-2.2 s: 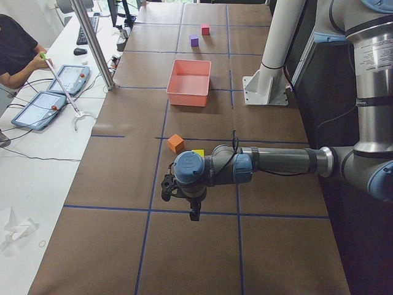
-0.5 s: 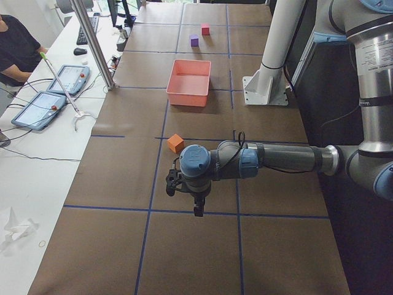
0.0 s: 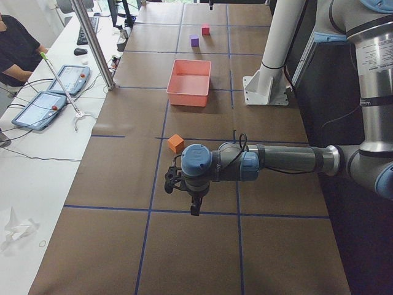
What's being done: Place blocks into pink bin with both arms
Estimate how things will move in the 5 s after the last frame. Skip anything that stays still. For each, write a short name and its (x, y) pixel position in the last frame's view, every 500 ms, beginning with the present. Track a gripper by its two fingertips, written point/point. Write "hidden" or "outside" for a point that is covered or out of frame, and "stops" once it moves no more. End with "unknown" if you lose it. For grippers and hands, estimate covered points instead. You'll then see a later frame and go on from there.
red block: (205, 29) (205, 29) (205, 29) (205, 29) (205, 28) (205, 27) (203, 30) (199, 39) (196, 49) (194, 63) hidden
yellow block: hidden hidden hidden hidden hidden hidden hidden hidden (198, 158) (198, 158) (196, 140)
robot's left gripper: (197, 210)/(201, 188) (195, 209)/(199, 187) (195, 208)/(199, 186) (194, 207)/(199, 185) (194, 207)/(199, 185) (194, 204)/(199, 182) (189, 185)/(193, 165) (193, 166)/(193, 149) (198, 161)/(196, 146) (198, 162)/(196, 148) (198, 160)/(196, 150)
robot's right gripper: (212, 11)/(211, 6) (211, 20)/(209, 15) (209, 26)/(207, 21) (208, 28)/(206, 23) (208, 31)/(206, 26) (207, 32)/(206, 28) (205, 26)/(204, 23) (200, 34)/(201, 33) (195, 53)/(197, 51) (193, 66)/(195, 64) (195, 74)/(198, 69)

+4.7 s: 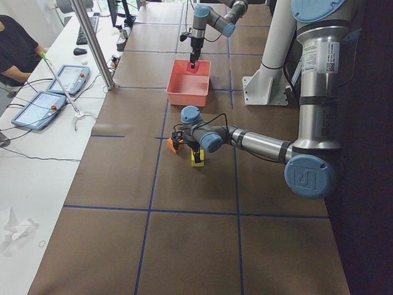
red block: (193, 67) hidden hidden hidden hidden (192, 79) (192, 79) (192, 79) (192, 79) (192, 79) hidden
yellow block: (198, 158) (196, 132) (194, 105) (193, 86) (195, 87) (196, 88) (196, 90) (195, 92) (195, 92) (195, 92) hidden
robot's left gripper: (198, 162)/(197, 148) (197, 157)/(196, 148) (193, 124)/(192, 115) (197, 83)/(194, 75) (201, 82)/(198, 76) (197, 90)/(195, 84) (198, 90)/(195, 79) (198, 84)/(194, 72) (194, 78)/(191, 66) (191, 86)/(188, 72) (187, 97)/(186, 84)
robot's right gripper: (193, 69)/(196, 66) (195, 73)/(199, 68) (193, 55)/(197, 51) (192, 40)/(194, 35) (191, 35)/(192, 29) (190, 40)/(189, 34) (192, 41)/(191, 36) (195, 42)/(193, 37) (196, 43)/(194, 39) (195, 39)/(194, 36) (197, 49)/(197, 46)

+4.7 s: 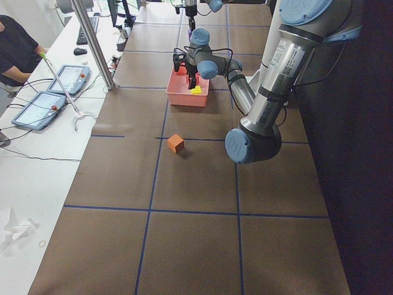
purple block: (192, 34) (196, 45) (201, 56) (204, 66) (204, 70) (203, 74) (203, 74) (203, 74) (203, 74) (203, 74) hidden
orange block: (176, 143) (176, 143) (176, 143) (176, 143) (176, 143) (176, 143) (176, 143) (176, 135) (177, 124) (178, 106) (179, 75)
robot's left gripper: (190, 90)/(188, 76) (186, 99)/(185, 85) (179, 104)/(180, 91) (174, 118)/(177, 106) (174, 133)/(173, 121) (179, 142)/(171, 130) (179, 147)/(171, 136) (179, 151)/(172, 140) (179, 144)/(174, 137) (180, 103)/(176, 97) (180, 80)/(176, 74)
robot's right gripper: (194, 39)/(193, 36) (200, 55)/(200, 51) (204, 66)/(204, 61) (203, 68)/(204, 63) (202, 65)/(203, 58) (201, 51)/(202, 45) (202, 47)/(203, 41) (202, 41)/(203, 36) (201, 35)/(203, 31) (202, 32)/(205, 27) (203, 31)/(205, 26)

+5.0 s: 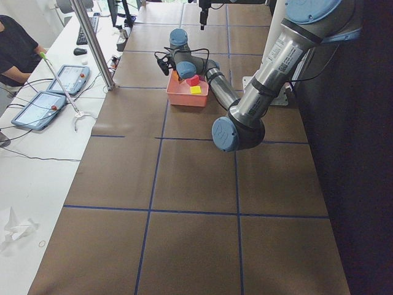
orange block: (179, 75) (180, 80) (180, 86) (180, 87) stops
robot's left gripper: (180, 80)/(176, 74) (181, 85)/(177, 79) (182, 90)/(178, 84) (183, 91)/(177, 80) (185, 89)/(181, 76) (188, 100)/(186, 86) (186, 124)/(189, 108) (179, 161)/(187, 143) (176, 196)/(186, 177) (181, 212)/(189, 191) (186, 216)/(191, 194)
robot's right gripper: (203, 31)/(205, 26) (204, 31)/(206, 26) (204, 31)/(206, 26) (204, 31)/(206, 27) (203, 31)/(206, 26) (204, 28)/(207, 22) (207, 22)/(208, 16) (211, 11)/(210, 5) (214, 2)/outside (218, 1)/outside (219, 2)/outside

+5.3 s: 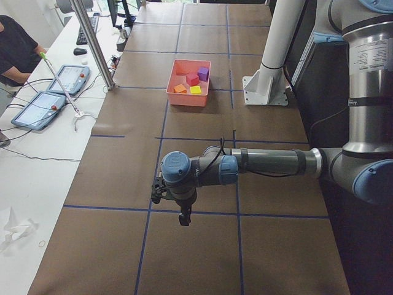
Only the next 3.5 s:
robot's left gripper: (189, 221)/(192, 198) (190, 225)/(193, 202) (189, 220)/(193, 197) (187, 214)/(191, 191) (187, 209)/(191, 187) (187, 209)/(191, 187) (189, 212)/(192, 189) (189, 217)/(193, 195)

